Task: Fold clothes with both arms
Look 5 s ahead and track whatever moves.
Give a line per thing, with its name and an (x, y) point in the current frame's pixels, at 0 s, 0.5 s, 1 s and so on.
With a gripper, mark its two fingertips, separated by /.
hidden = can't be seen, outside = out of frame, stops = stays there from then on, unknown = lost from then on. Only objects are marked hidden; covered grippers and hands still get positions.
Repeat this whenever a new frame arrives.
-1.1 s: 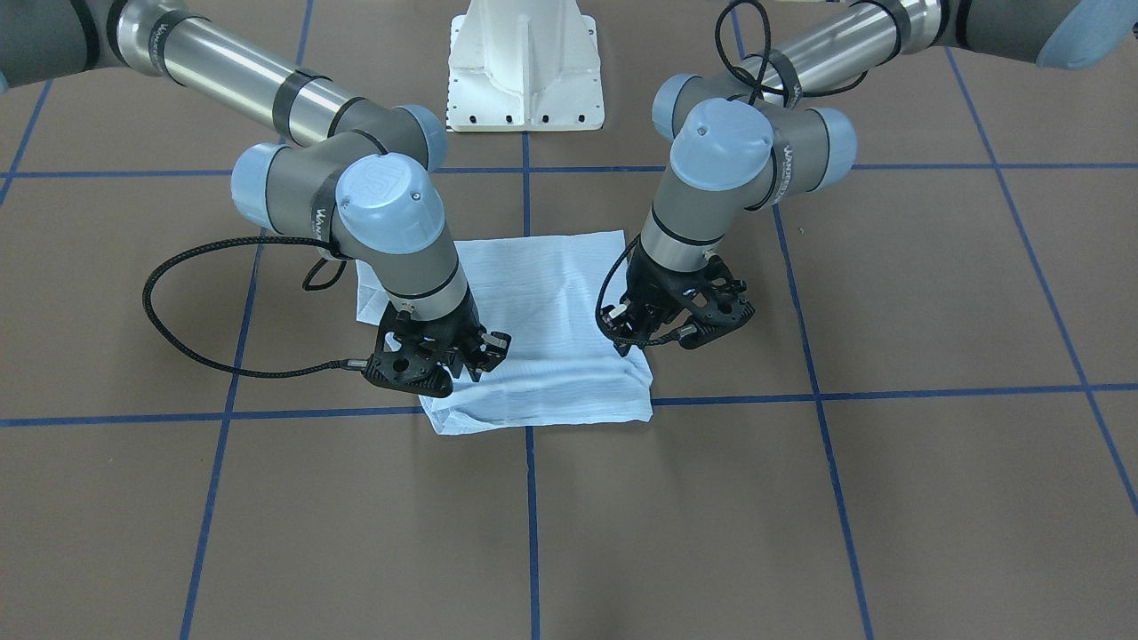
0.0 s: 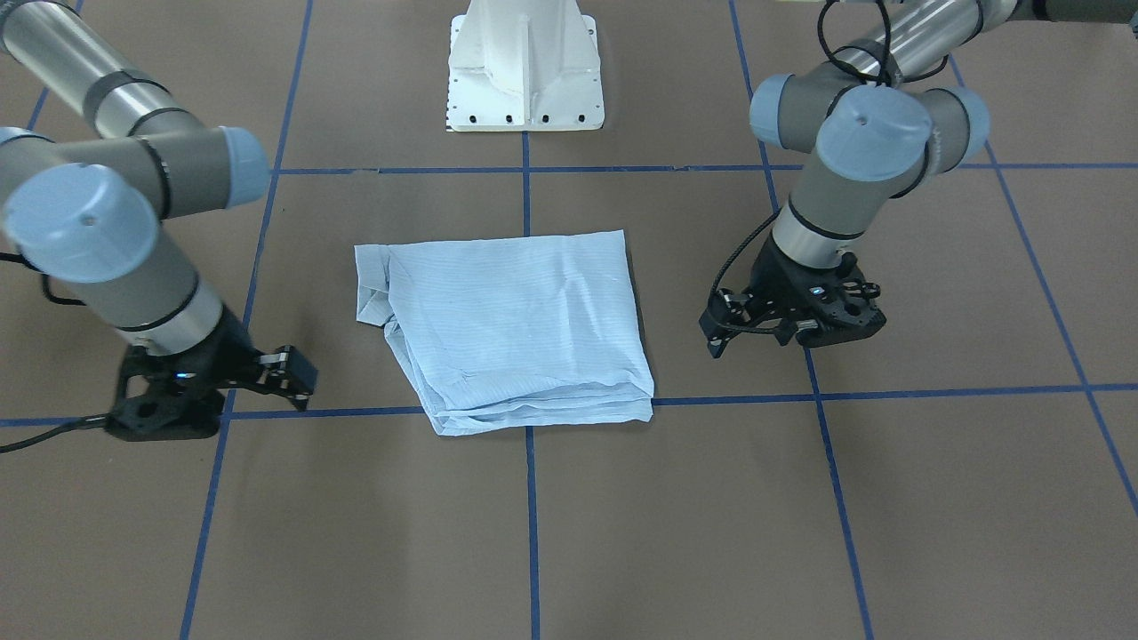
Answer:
robot's left gripper: (772, 343)/(711, 354) (914, 310)/(847, 308) (1100, 264)/(1023, 254) outside/(1078, 257) outside outside outside outside outside outside outside
robot's right gripper: (305, 405)/(228, 408) (121, 386)/(36, 403) (1, 357)/outside outside outside outside outside outside stops

